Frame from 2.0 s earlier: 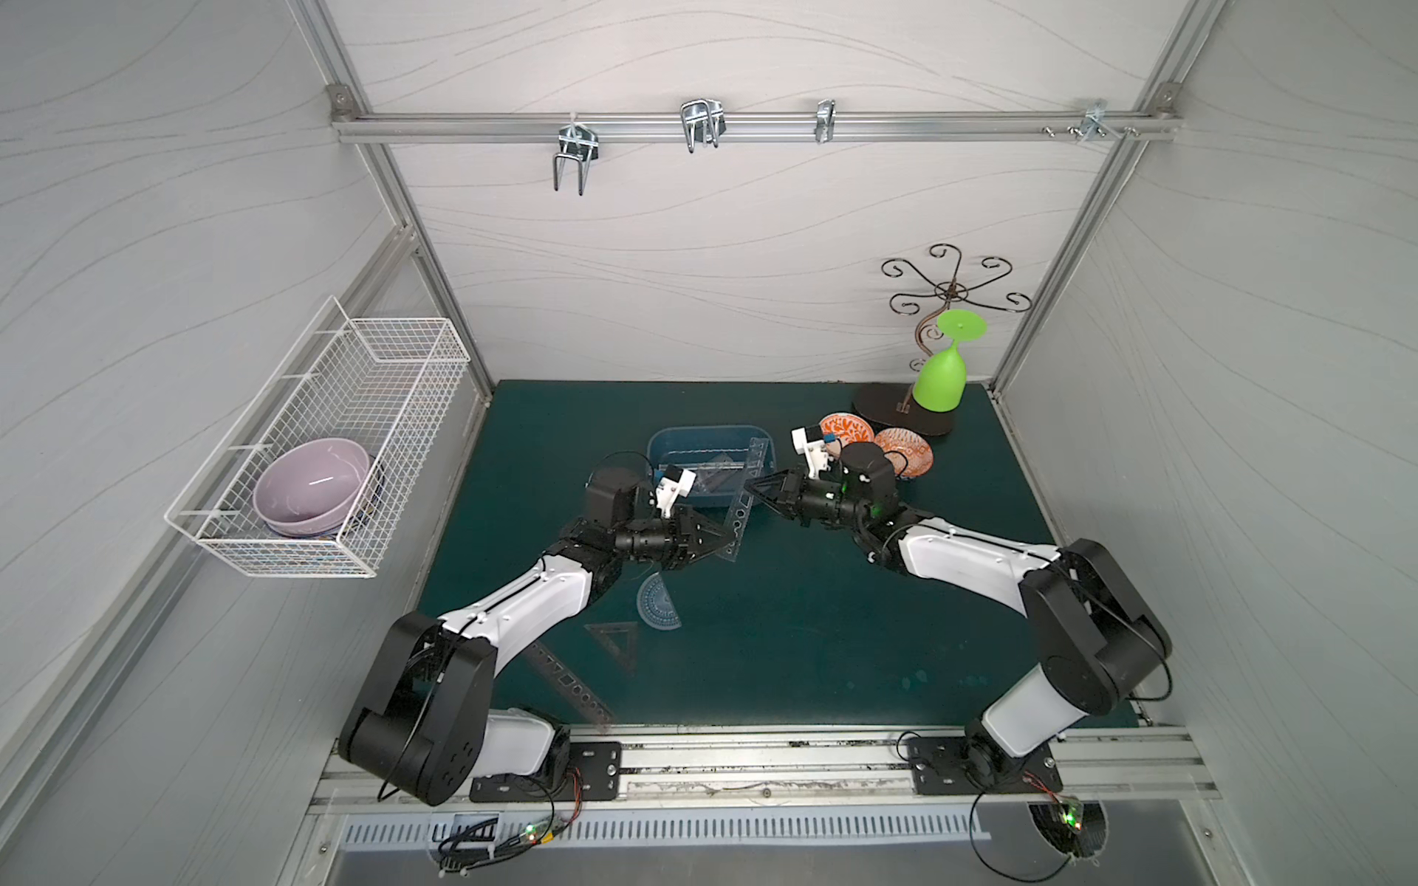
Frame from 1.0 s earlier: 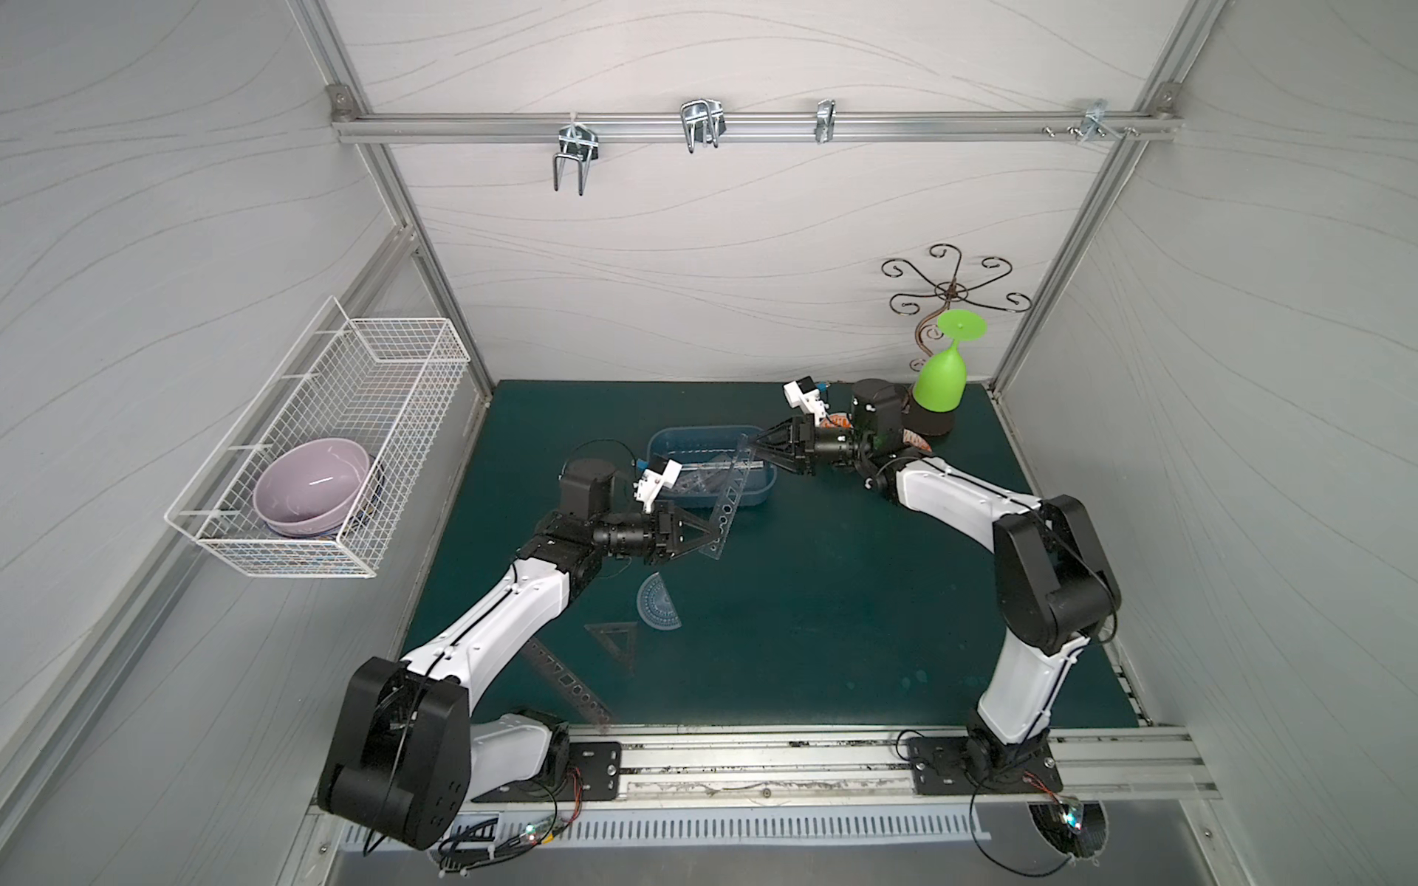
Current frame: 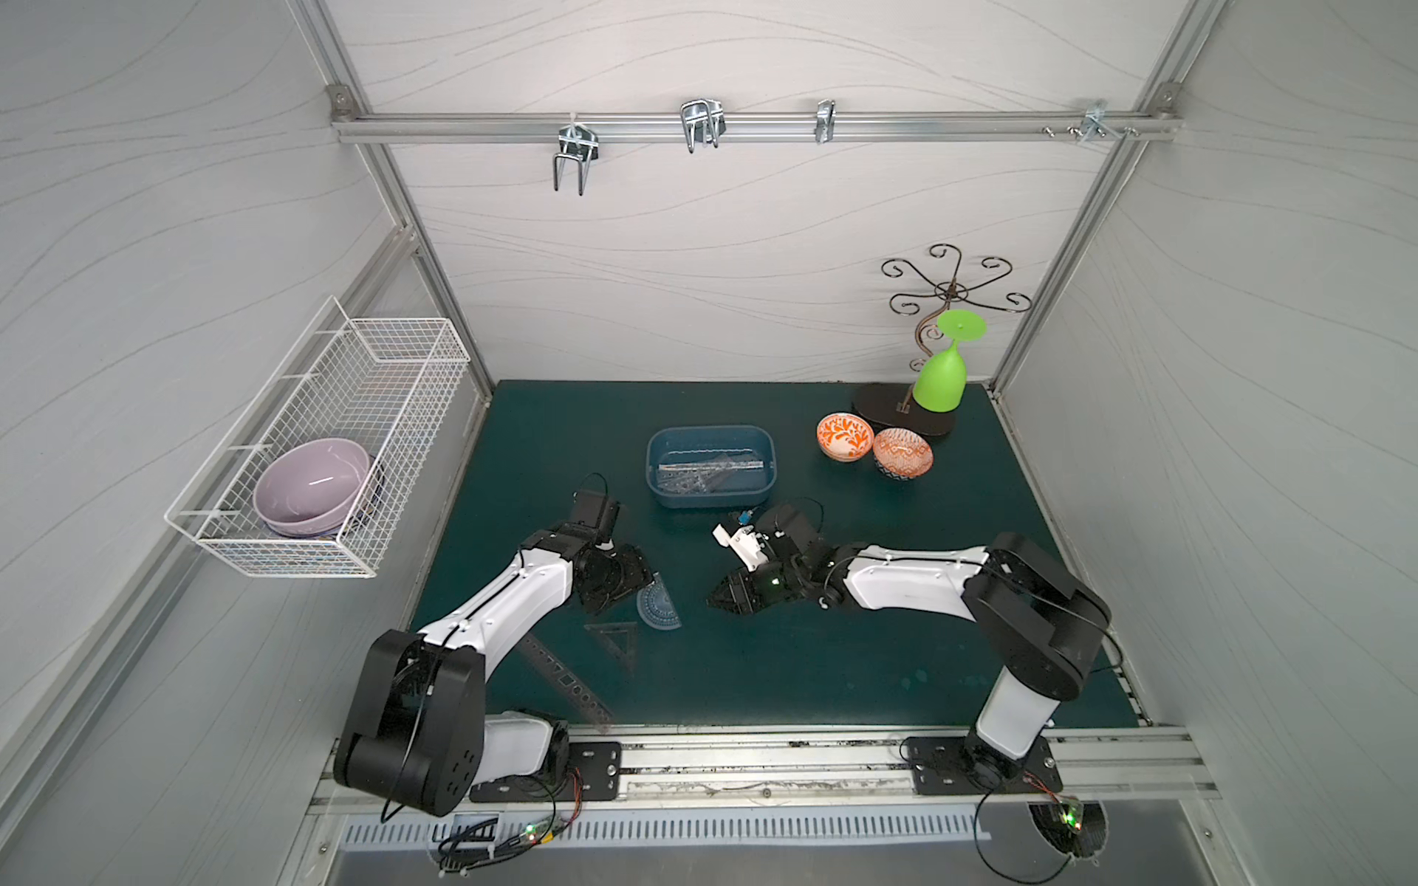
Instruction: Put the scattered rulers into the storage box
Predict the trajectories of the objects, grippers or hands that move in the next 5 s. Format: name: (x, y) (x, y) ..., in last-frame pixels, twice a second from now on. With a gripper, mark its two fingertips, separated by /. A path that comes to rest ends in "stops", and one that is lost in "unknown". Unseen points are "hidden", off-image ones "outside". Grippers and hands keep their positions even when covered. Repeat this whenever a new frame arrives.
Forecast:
translucent blue protractor: (656, 602) (656, 602) (656, 602) (660, 604) (678, 610) (690, 616) (696, 615) (700, 614) (698, 614) (690, 615) (681, 620)
left gripper: (654, 574)/(642, 587) (654, 575)/(643, 588) (657, 579)/(646, 592) (665, 584)/(654, 597) (685, 591)/(674, 604) (696, 600)/(685, 611) (701, 607)/(690, 616) (686, 596)/(674, 608) (670, 585)/(659, 598) (662, 581)/(651, 596) (657, 584)/(646, 600)
right gripper: (709, 596)/(720, 609) (710, 608)/(723, 621) (714, 614)/(727, 626) (716, 618)/(729, 630) (719, 621)/(732, 632) (722, 622)/(736, 633) (722, 625)/(735, 636) (720, 638)/(734, 649) (717, 635)/(730, 646) (714, 615)/(726, 626) (706, 600)/(718, 611)

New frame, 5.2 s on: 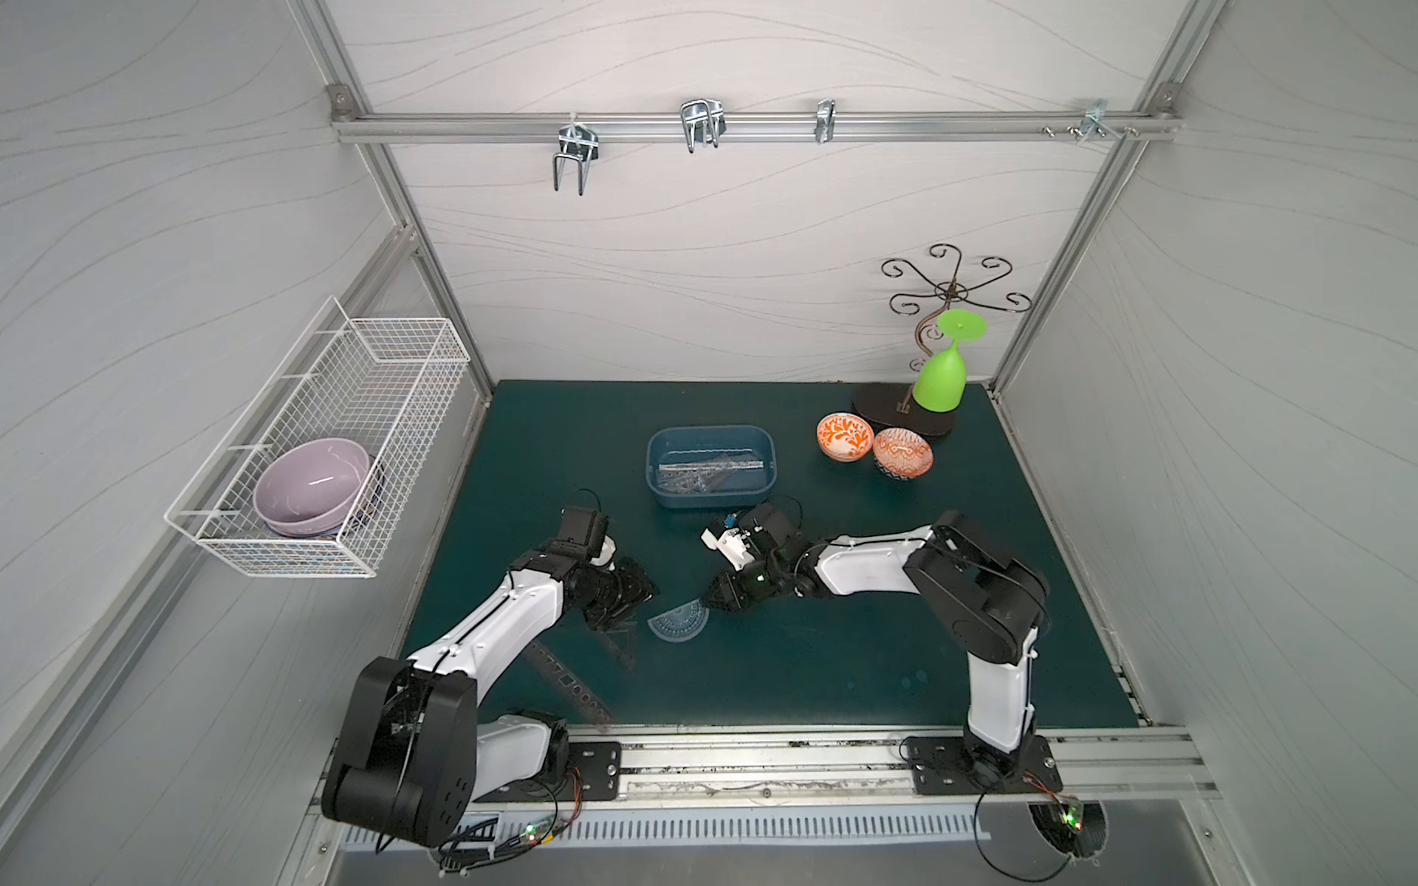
right gripper: (702, 596)/(713, 607) (678, 636)/(691, 645) (689, 618)/(701, 628) (680, 638)/(694, 647) (687, 614)/(700, 622) (702, 589)/(713, 602) (680, 585)/(691, 594) (682, 588)/(694, 597) (683, 591)/(696, 600) stops

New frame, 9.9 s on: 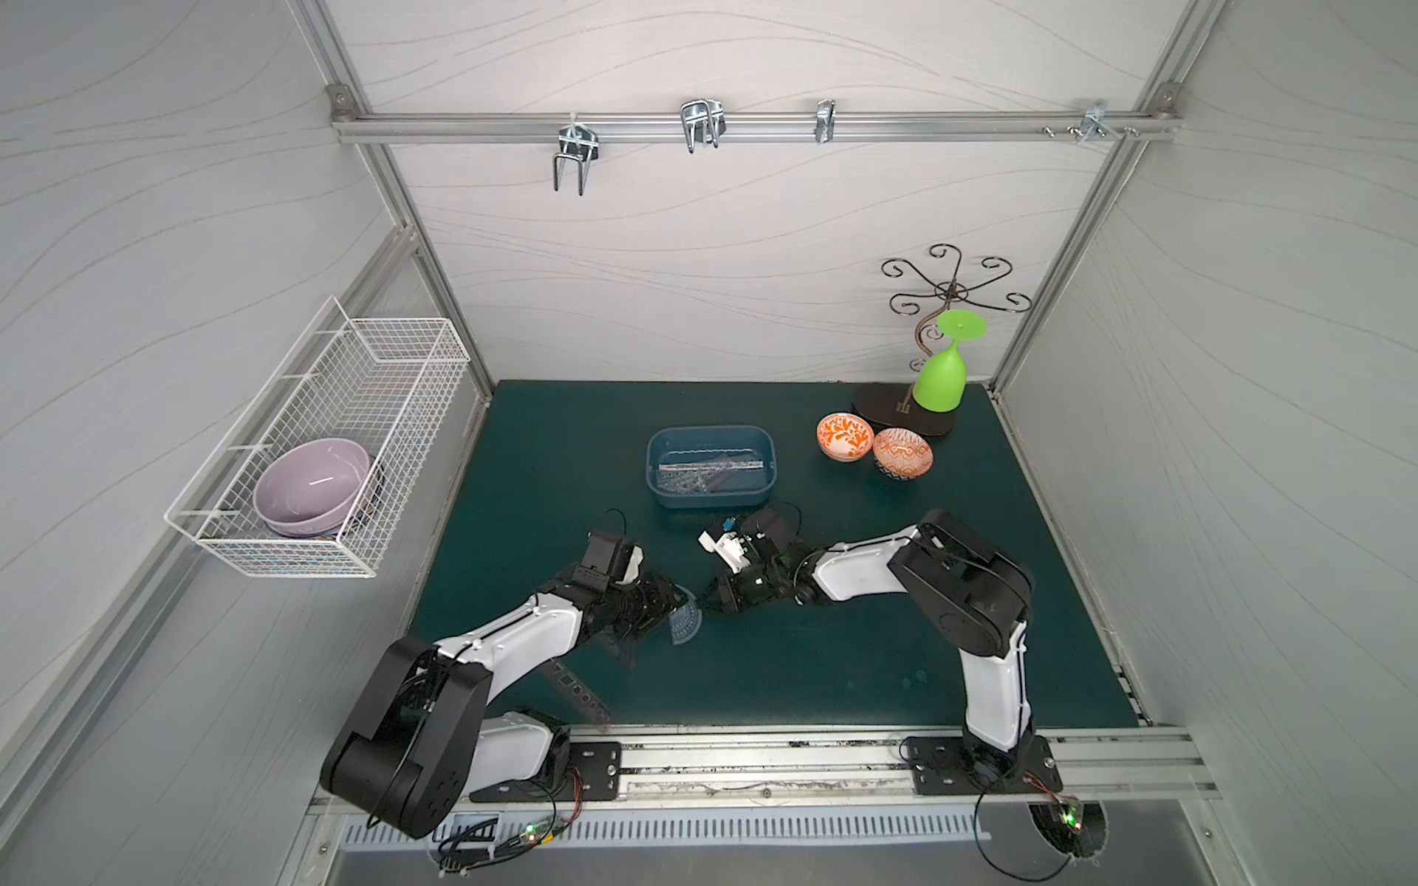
translucent blue protractor: (685, 616) (685, 618) (687, 617) (689, 616) (689, 615) (692, 614) (694, 613) (697, 606) (702, 552) (702, 431) (699, 447)
left gripper: (687, 596)/(667, 614) (689, 598)/(669, 616) (687, 604)/(670, 617) (682, 610)/(670, 620) (674, 615)/(666, 626) (678, 614)/(670, 624) (681, 613)/(672, 622) (679, 606)/(670, 616) (663, 575)/(654, 588) (653, 525)/(644, 538) (649, 525)/(640, 537)
right gripper: (702, 598)/(713, 609) (702, 598)/(716, 609) (701, 592)/(713, 603) (702, 587)/(713, 598) (709, 587)/(721, 600) (710, 593)/(721, 604) (703, 607)/(712, 618) (698, 603)/(709, 612) (706, 551)/(715, 560) (705, 434)/(714, 442) (706, 441)/(715, 450)

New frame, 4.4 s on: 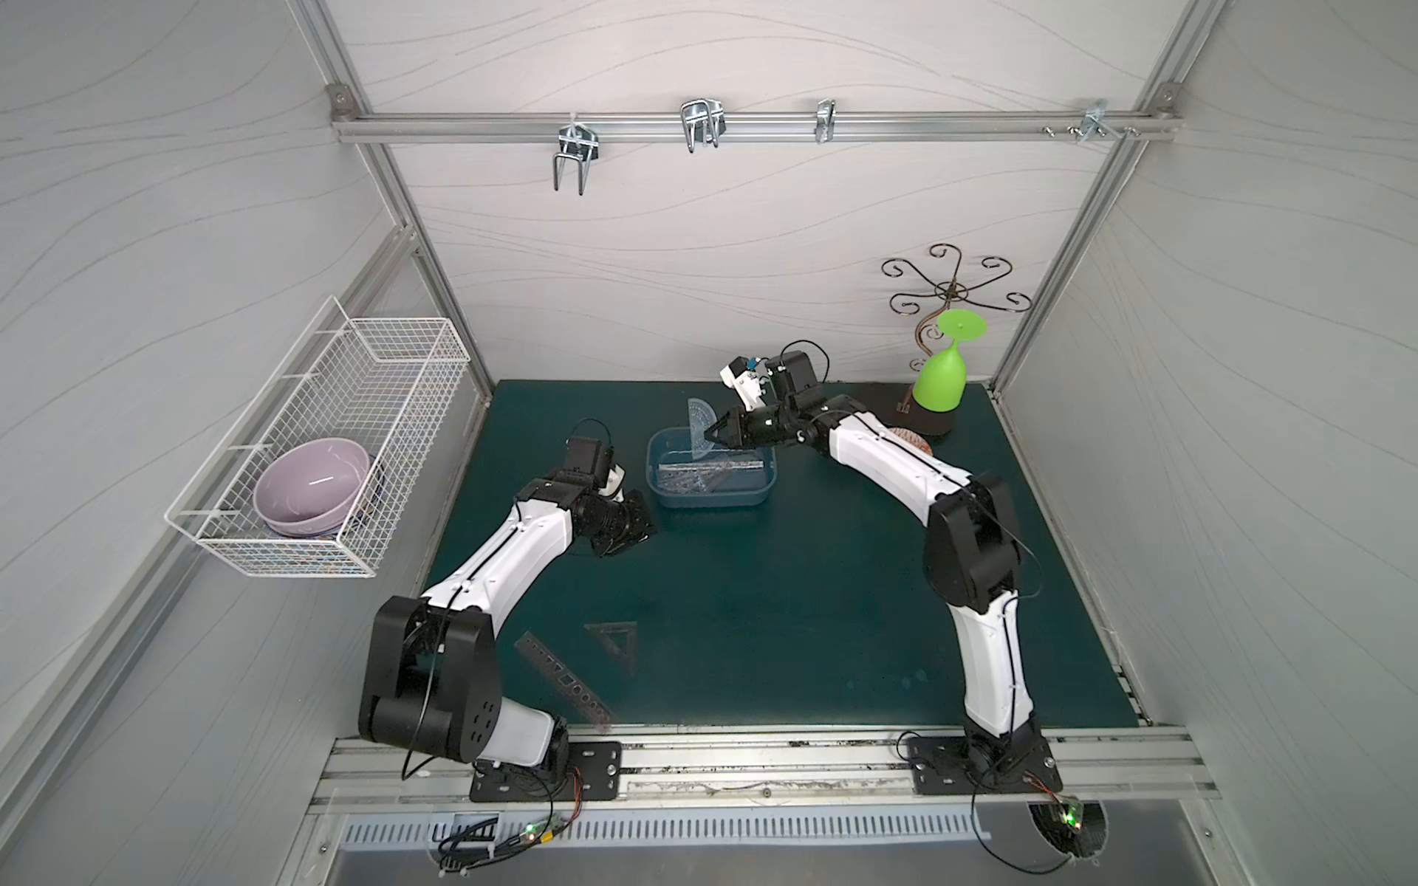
translucent blue protractor: (702, 427) (700, 444) (698, 461) (696, 474) stops
dark triangle ruler: (618, 640) (618, 640) (618, 640) (618, 640) (618, 640) (618, 640) (630, 636) (649, 628) (668, 621) stops
left gripper: (654, 525)/(645, 538) (650, 525)/(641, 537) (646, 525)/(637, 537) (643, 539)/(634, 550) (648, 607)/(636, 618) (657, 623)/(643, 634) (658, 619)/(645, 630) (654, 609)/(642, 622) (651, 600)/(639, 613) stops
right gripper: (705, 432)/(713, 441) (706, 440)/(715, 449) (708, 448)/(717, 457) (710, 470)/(719, 479) (715, 547)/(727, 558) (727, 566)/(741, 577) (723, 574)/(737, 584) (706, 585)/(719, 595) (689, 596)/(702, 605) stops

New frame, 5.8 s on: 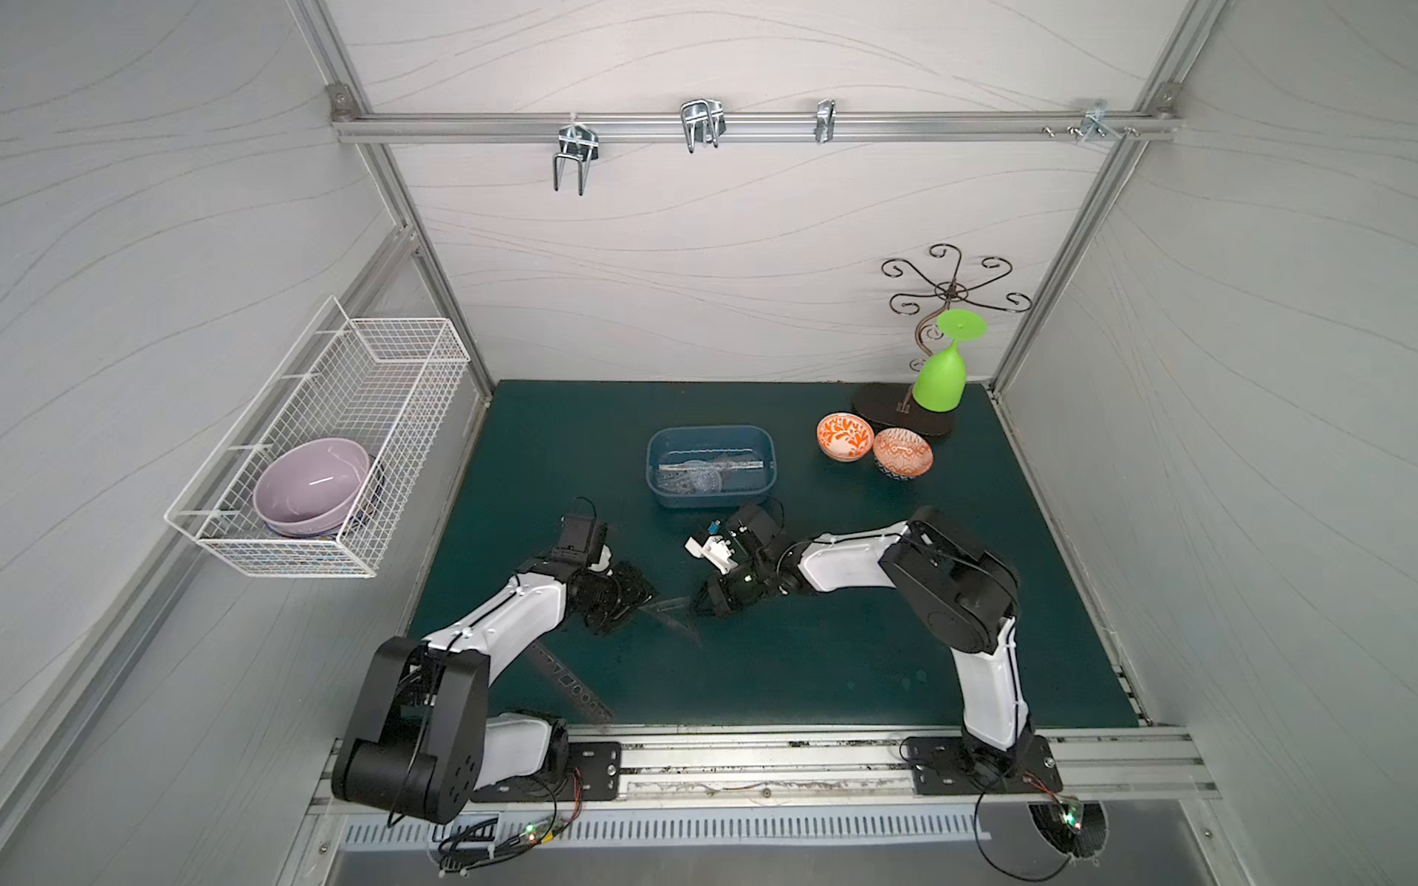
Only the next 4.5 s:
dark triangle ruler: (678, 616) (679, 615) (680, 614) (691, 585) (701, 557) (711, 529) (709, 528) (706, 526) (702, 503) (697, 443)
left gripper: (656, 591)/(645, 605) (661, 591)/(650, 604) (667, 591)/(656, 602) (677, 563)/(668, 574) (688, 534)/(679, 545) (698, 505)/(691, 516) (697, 504)/(690, 515) (695, 502)/(688, 513) (685, 498)/(678, 510) (661, 499)/(655, 513)
right gripper: (691, 605)/(705, 614) (693, 604)/(707, 614) (696, 602)/(709, 614) (705, 568)/(715, 580) (713, 533)/(721, 546) (722, 498)/(727, 512) (721, 498)/(722, 512) (720, 497)/(718, 510) (715, 477)/(716, 490) (707, 427)/(715, 436)

